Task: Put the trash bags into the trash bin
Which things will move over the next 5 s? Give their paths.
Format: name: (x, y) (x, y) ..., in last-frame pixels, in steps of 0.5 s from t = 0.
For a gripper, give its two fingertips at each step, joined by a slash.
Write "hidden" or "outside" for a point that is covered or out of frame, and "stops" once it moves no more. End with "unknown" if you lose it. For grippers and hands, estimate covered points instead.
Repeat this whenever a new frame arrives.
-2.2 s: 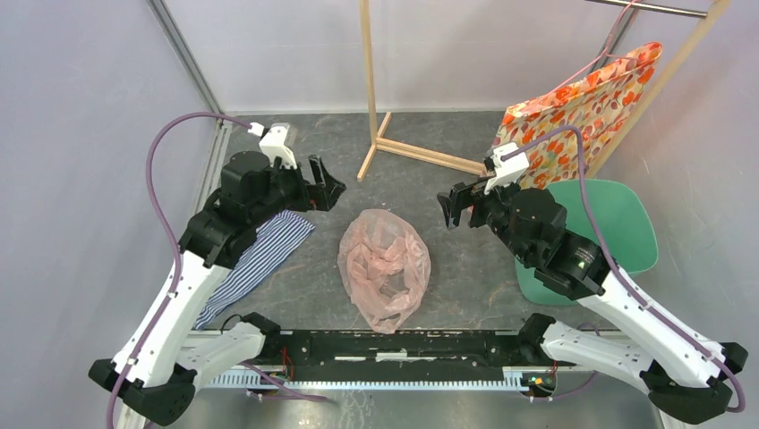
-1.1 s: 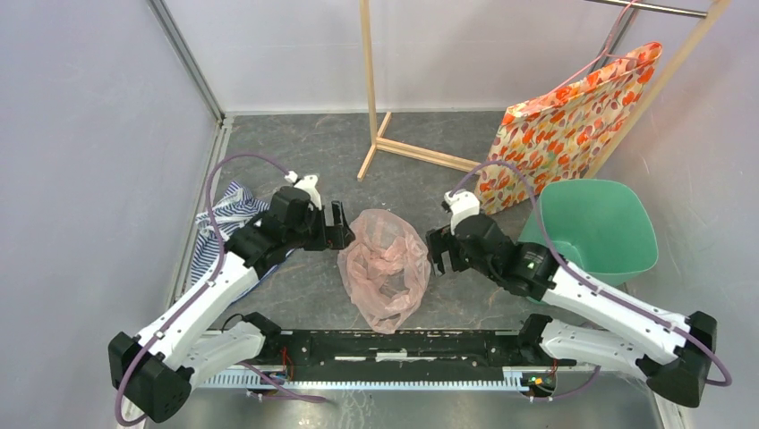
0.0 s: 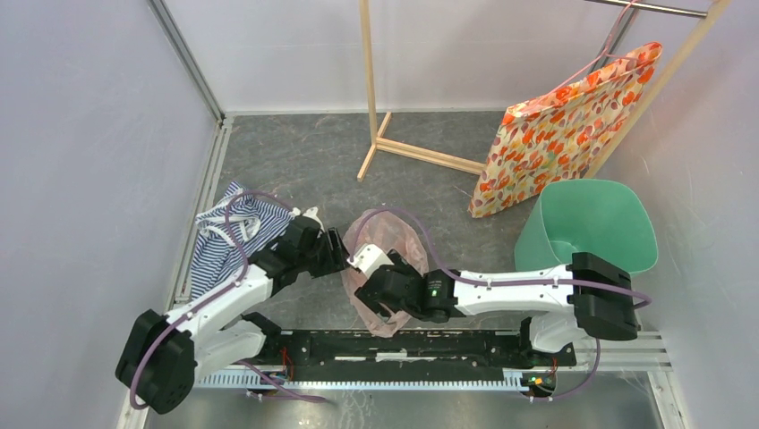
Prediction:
pink plastic trash bag: (384, 269) (385, 272) (385, 271) (386, 266) (385, 271) (387, 269) (387, 261) (391, 239) (396, 226) (401, 227) (404, 229)
robot's left gripper: (337, 267)/(354, 262) (347, 269)/(352, 267) (350, 268)/(350, 268) (350, 263)/(350, 263) (349, 256)/(349, 256) (355, 233)/(355, 233) (359, 236)/(359, 236) (340, 224)/(357, 222) (324, 259)/(333, 255) (333, 259)/(343, 254) (342, 250)/(352, 244)
robot's right gripper: (377, 300)/(397, 276) (376, 289)/(399, 267) (370, 272)/(390, 254) (378, 257)/(378, 257) (370, 216)/(370, 216) (372, 239)/(391, 218) (392, 253)/(404, 236) (399, 216)/(399, 216) (408, 207)/(408, 207) (412, 214)/(412, 214) (414, 216)/(414, 216)

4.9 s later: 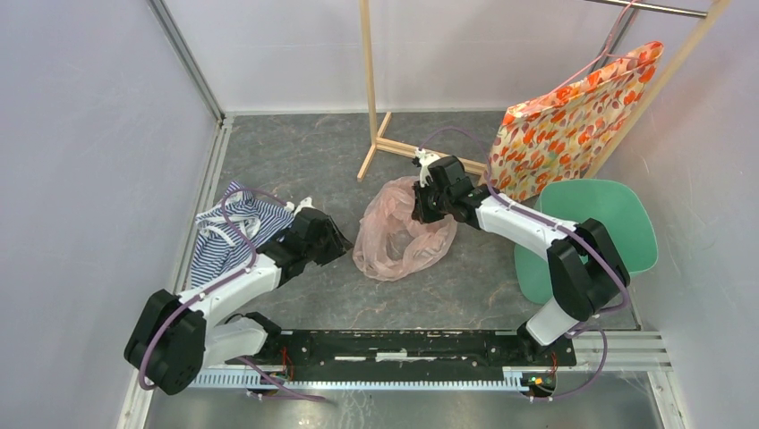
pink plastic trash bag: (404, 230) (403, 228) (405, 228) (400, 226) (389, 220) (385, 218) (376, 221) (376, 221) (374, 219) (366, 216) (352, 208)
robot's left gripper: (341, 251)/(351, 245) (345, 257)/(354, 251) (349, 262)/(362, 255) (357, 249)/(357, 249) (320, 212)/(320, 212) (317, 206)/(317, 206) (323, 217)/(323, 217) (331, 218)/(331, 218) (336, 217)/(336, 217) (321, 224)/(321, 224) (331, 201)/(331, 201)
robot's right gripper: (414, 216)/(414, 216) (413, 214)/(413, 214) (412, 216)/(412, 216) (411, 217)/(411, 217) (414, 193)/(414, 193) (431, 199)/(443, 193) (379, 240)/(400, 221) (338, 249)/(363, 227) (341, 236)/(364, 221) (355, 216)/(373, 207) (331, 224)/(352, 215)

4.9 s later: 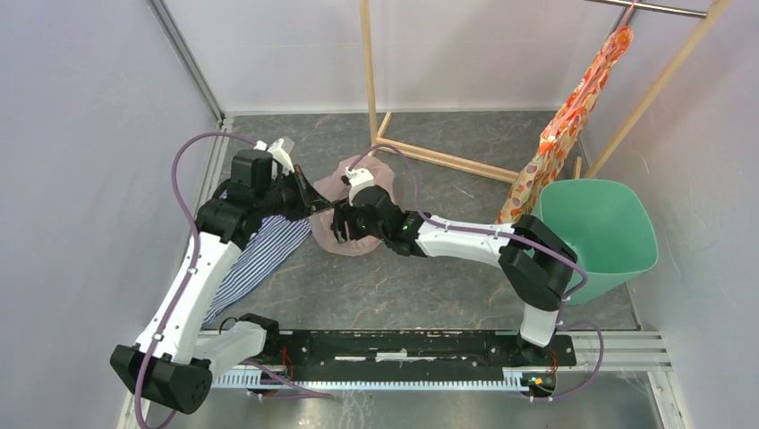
pink plastic trash bag: (352, 207) (351, 211) (350, 213) (363, 210) (382, 208) (379, 221) (378, 224) (374, 218) (371, 184) (362, 190) (366, 209)
robot's left gripper: (331, 204)/(331, 204) (318, 220)/(318, 220) (308, 238)/(308, 238) (313, 224)/(313, 224) (348, 216)/(348, 216) (337, 193)/(337, 193) (324, 228)/(324, 228) (321, 230)/(321, 230) (320, 119)/(320, 119) (312, 236)/(312, 236) (303, 211)/(303, 211)
robot's right gripper: (333, 227)/(353, 218) (343, 226)/(371, 212) (374, 192)/(402, 181) (381, 189)/(381, 189) (384, 206)/(384, 206) (405, 231)/(407, 230) (391, 203)/(410, 195) (399, 225)/(418, 217) (371, 102)/(371, 102) (423, 251)/(423, 251) (409, 216)/(421, 210)

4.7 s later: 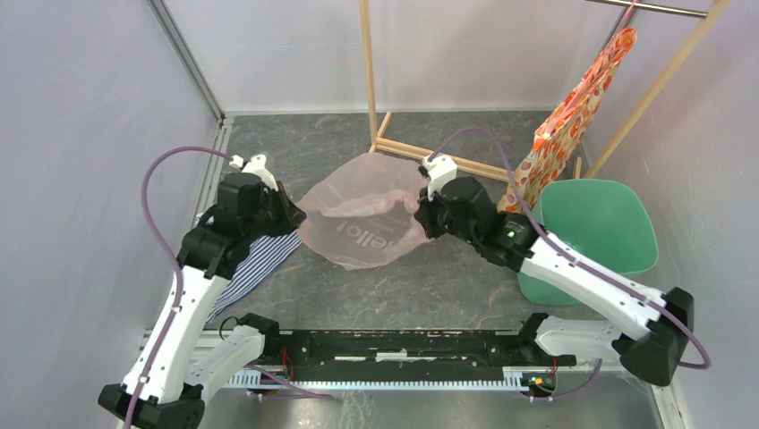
pink plastic trash bag: (365, 211) (366, 208) (366, 206) (366, 207) (363, 137) (364, 130) (361, 210) (342, 209) (334, 217) (331, 228) (328, 229)
robot's left gripper: (305, 215)/(305, 215) (302, 219)/(302, 219) (300, 228)/(300, 228) (301, 225)/(301, 225) (304, 205)/(304, 205) (268, 125)/(268, 125) (299, 213)/(299, 213) (260, 174)/(260, 174) (231, 170)/(231, 170) (258, 169)/(258, 169) (265, 152)/(265, 152)
robot's right gripper: (416, 215)/(416, 215) (407, 229)/(427, 216) (433, 225)/(451, 217) (424, 238)/(441, 229) (417, 203)/(417, 203) (460, 123)/(460, 123) (414, 225)/(414, 225) (422, 206)/(422, 206) (456, 213)/(456, 213) (421, 218)/(448, 200) (458, 208)/(497, 190)

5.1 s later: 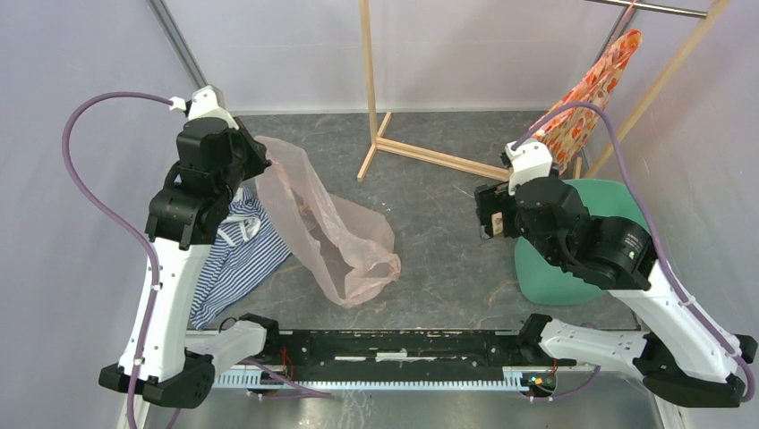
pink plastic trash bag: (328, 226) (331, 224) (331, 222) (329, 221) (309, 196) (273, 142) (247, 103) (242, 106) (246, 124) (255, 122) (282, 142)
green trash bin: (585, 241) (585, 241) (560, 239) (527, 238) (476, 236) (425, 226) (407, 224) stops
robot's left gripper: (262, 146)/(262, 146) (270, 142)/(270, 142) (272, 147)/(272, 147) (270, 149)/(270, 149) (248, 95)/(248, 95) (210, 36)/(210, 36) outside outside outside outside outside
robot's right gripper: (478, 209)/(521, 195) (514, 214)/(559, 209) (524, 221)/(541, 220) (502, 220)/(502, 220) (444, 237)/(444, 237) (380, 231)/(380, 231) (342, 226)/(348, 221) (313, 217)/(341, 191) (273, 229)/(298, 200) (280, 205)/(280, 205) (344, 137)/(344, 137)

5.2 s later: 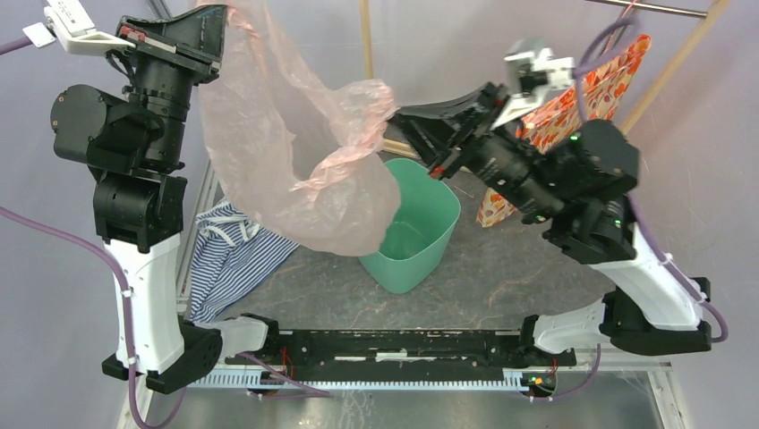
pink plastic trash bag: (293, 152) (382, 169) (450, 174) (405, 195) (373, 201) (363, 201) (360, 196) (360, 196) (372, 181) stops
robot's left gripper: outside (279, 52)/(279, 52) (339, 102)/(339, 102) (326, 124)/(326, 124) (296, 134)/(296, 134) (298, 136)/(298, 136) (307, 136)/(307, 136) (308, 132)/(308, 132) (308, 118)/(308, 118) (311, 113)/(311, 113) (311, 111)/(311, 111)
robot's right gripper: (385, 109)/(385, 109) (499, 68)/(499, 68) (488, 56)/(488, 56) (363, 102)/(363, 102) (311, 139)/(330, 122) (343, 144)/(374, 107) (393, 191)/(416, 150) (415, 202)/(434, 187) (413, 213)/(422, 206) (409, 209)/(434, 191) (415, 208)/(441, 187)

